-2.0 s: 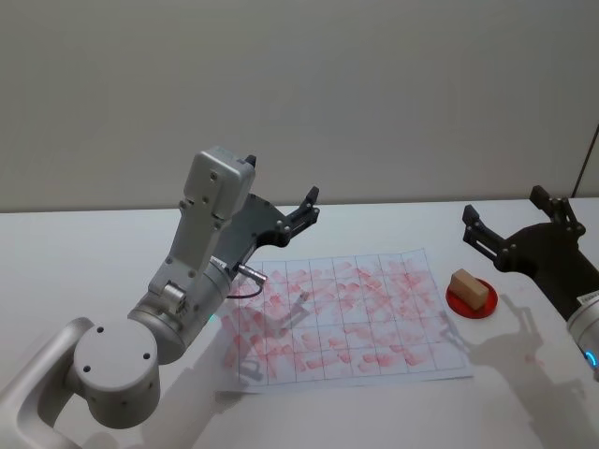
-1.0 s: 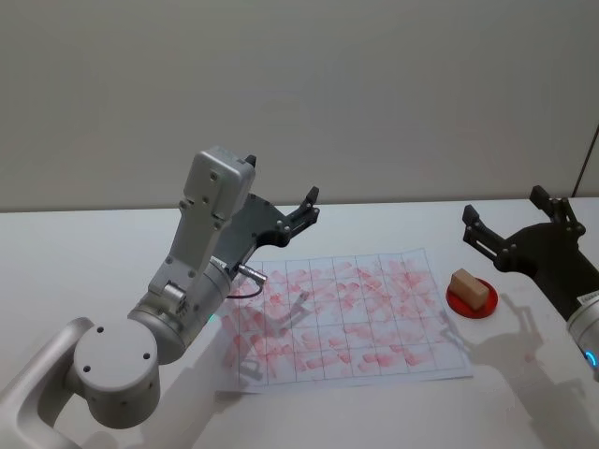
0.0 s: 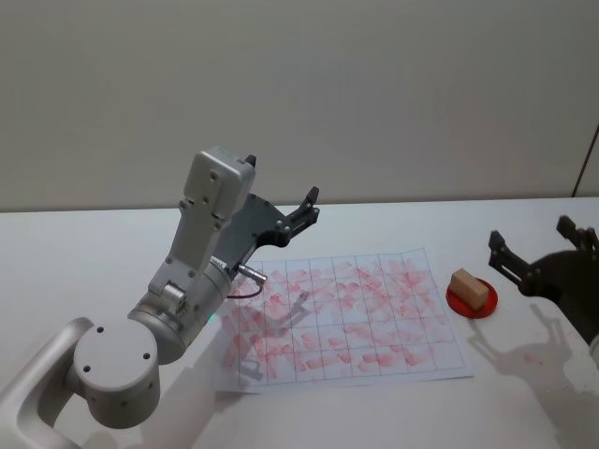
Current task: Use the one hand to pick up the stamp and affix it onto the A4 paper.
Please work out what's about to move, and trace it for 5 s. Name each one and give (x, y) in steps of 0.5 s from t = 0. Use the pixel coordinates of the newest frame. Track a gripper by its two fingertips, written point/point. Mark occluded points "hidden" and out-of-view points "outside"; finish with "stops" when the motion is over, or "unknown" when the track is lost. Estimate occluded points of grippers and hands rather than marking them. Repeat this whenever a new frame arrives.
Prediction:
wooden block stamp: (469, 289) (469, 289) (469, 289) (469, 289) (470, 288) (468, 285) (445, 263) (403, 259) (392, 290) (399, 303) (414, 286)
gridded paper with red marks: (337, 320) (337, 320) (337, 320) (337, 320) (337, 320) (337, 320) (337, 320) (337, 320) (338, 321) (343, 321) (352, 309)
round red ink pad: (472, 297) (472, 297) (472, 297) (472, 297) (472, 297) (472, 297) (472, 297) (472, 297) (472, 298) (476, 298) (485, 294)
robot's right gripper: (494, 242)/(558, 226) (486, 276)/(544, 261) (462, 291)/(514, 275) (447, 295)/(494, 277) (451, 291)/(477, 281) (458, 288)/(469, 283) (435, 258)/(446, 252) (389, 255)/(398, 249) (383, 300)/(392, 294) (390, 314)/(399, 307) (399, 282)/(408, 275)

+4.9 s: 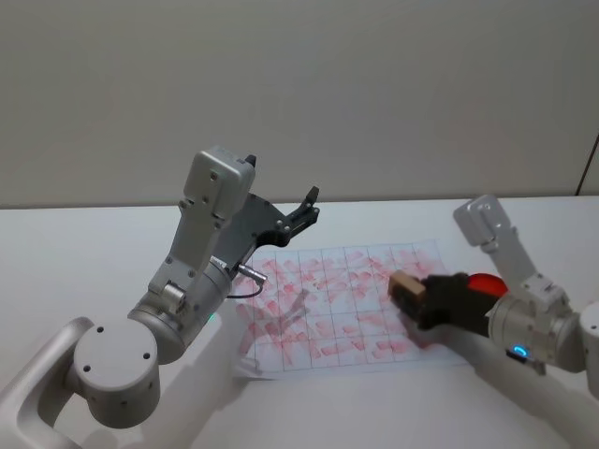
wooden block stamp: (406, 290) (444, 272) (482, 255) (511, 244) (505, 260) (501, 270) stops
robot's right gripper: (398, 292)/(407, 285) (420, 235)/(430, 228) (479, 223)/(491, 218) (501, 247)/(514, 242) (493, 263)/(506, 259) (490, 273)/(502, 269) stops

